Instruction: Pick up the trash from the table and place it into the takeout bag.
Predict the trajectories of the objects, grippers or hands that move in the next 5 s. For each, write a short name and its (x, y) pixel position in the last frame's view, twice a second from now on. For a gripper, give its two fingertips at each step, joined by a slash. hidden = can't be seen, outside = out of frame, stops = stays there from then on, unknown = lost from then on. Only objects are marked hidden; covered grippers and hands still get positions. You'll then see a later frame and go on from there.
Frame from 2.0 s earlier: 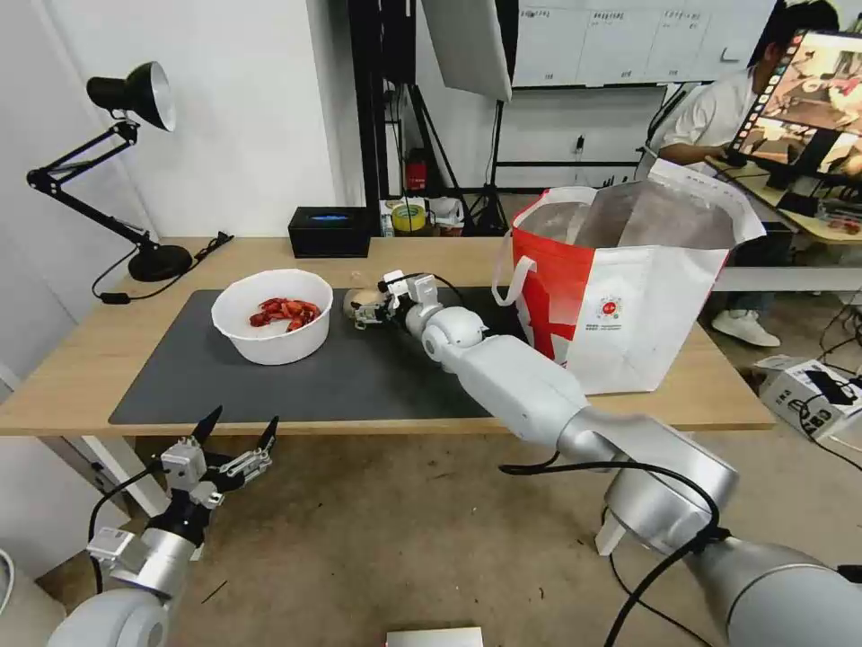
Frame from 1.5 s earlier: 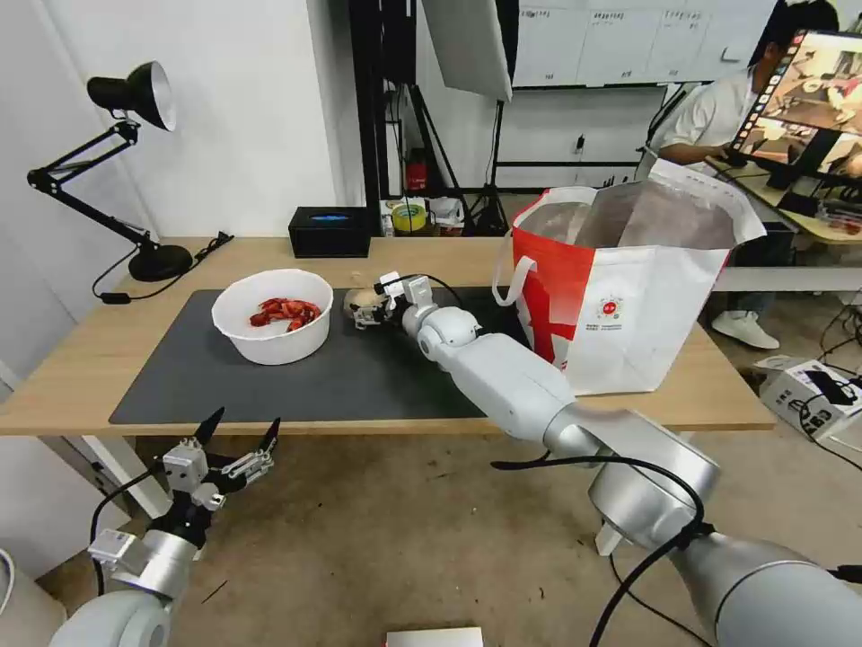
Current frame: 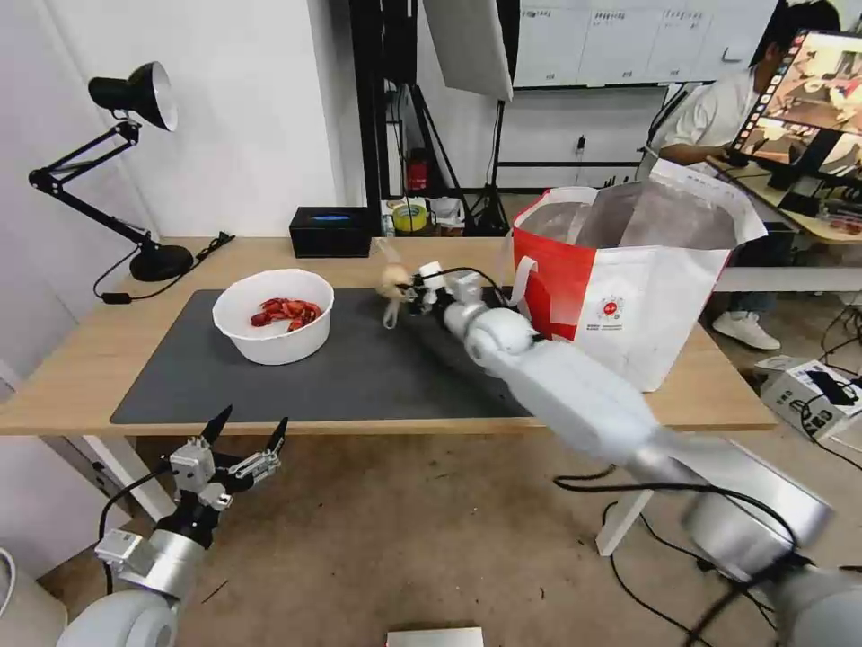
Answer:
bun in clear plastic bag: (393, 283) (440, 301) (536, 186) (614, 166) (605, 179) hidden hidden hidden hidden hidden hidden
robot's left gripper: (228, 411)/(287, 421) (240, 414)/(297, 425) (253, 416)/(310, 428) (252, 413)/(309, 425) (255, 409)/(312, 422) (256, 408)/(313, 421) (256, 408)/(313, 421) (243, 416)/(301, 427) stops
robot's right gripper: (404, 283)/(402, 284) (449, 303)/(448, 304) (552, 183)/(550, 184) (620, 169)/(618, 170) (620, 187)/(593, 190) (635, 192)/(579, 198) (622, 184)/(562, 189) (577, 255)/(516, 265) (581, 333)/(520, 343) (585, 380)/(526, 389) (591, 407)/(531, 413)

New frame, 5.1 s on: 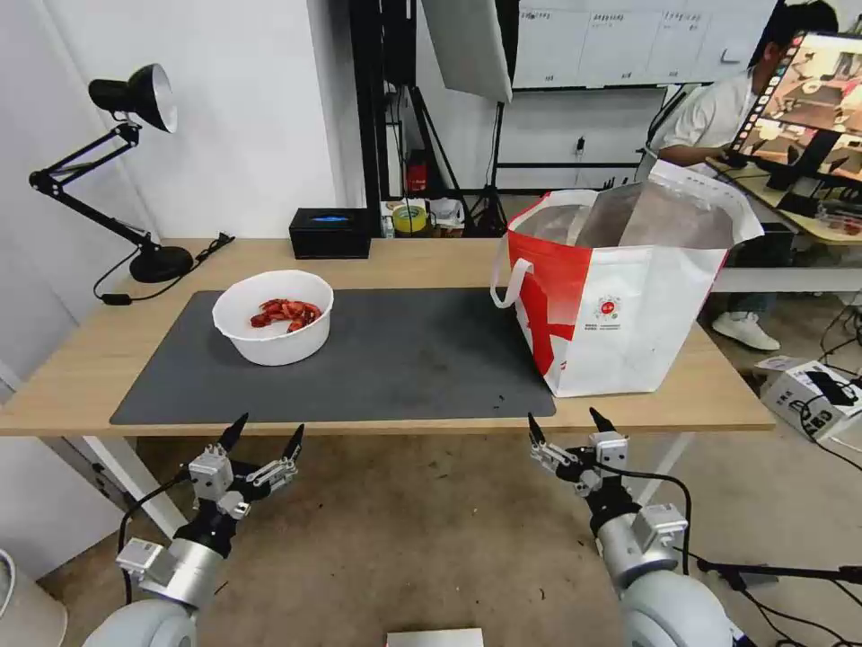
white bowl with crayfish shells: (273, 315) (273, 315) (273, 315) (273, 315) (273, 315) (273, 315) (273, 315) (278, 312) (300, 297) (358, 254) (458, 179)
robot's left gripper: (245, 418)/(303, 428) (235, 405)/(294, 414) (184, 336)/(245, 338) (170, 296)/(223, 291) (184, 312)/(234, 306) (192, 319)/(242, 309) (206, 321)/(247, 312) (226, 320)/(241, 317) (245, 303)/(245, 303) (308, 239)/(308, 239) (389, 153)/(389, 153)

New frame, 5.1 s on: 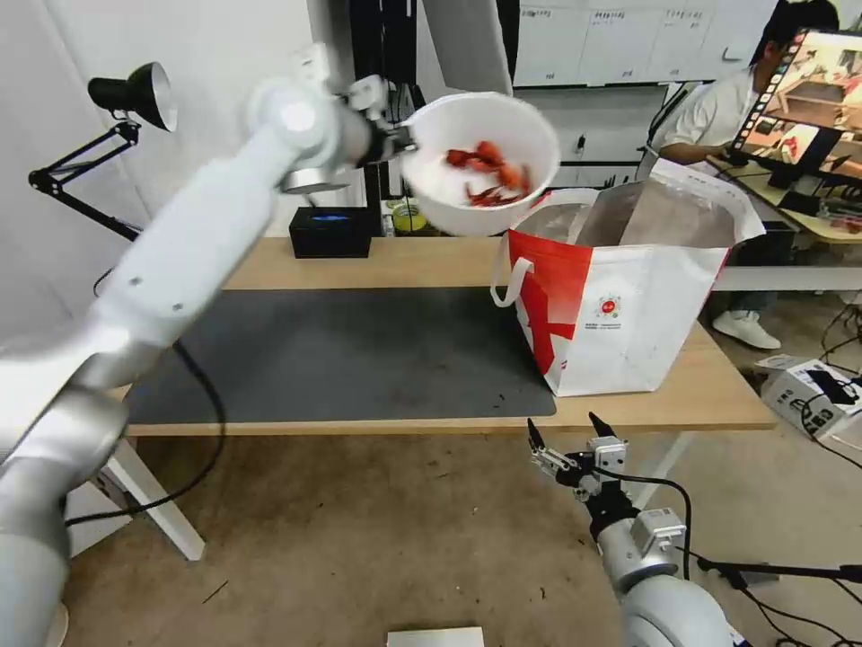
white bowl with crayfish shells: (480, 163) (565, 153) (583, 168) (589, 185) (599, 199) (593, 215) (566, 235) (558, 243) stops
robot's left gripper: (414, 146)/(414, 146) (502, 137)/(502, 137) (516, 151)/(517, 151) (526, 166)/(526, 166) (539, 171)/(540, 171) (538, 181)/(538, 181) (529, 191)/(557, 193) (492, 186)/(549, 191) (371, 202)/(425, 204) (284, 262)/(337, 263) (216, 333)/(275, 332)

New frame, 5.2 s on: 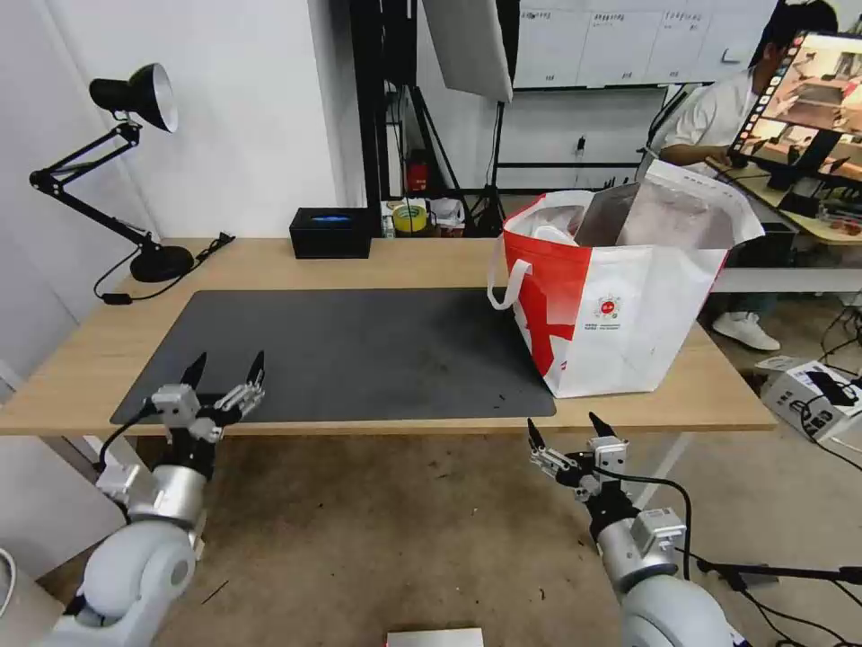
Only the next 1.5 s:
robot's left gripper: (203, 358)/(263, 355) (201, 390)/(261, 384) (197, 409)/(257, 404) (199, 419)/(259, 413)

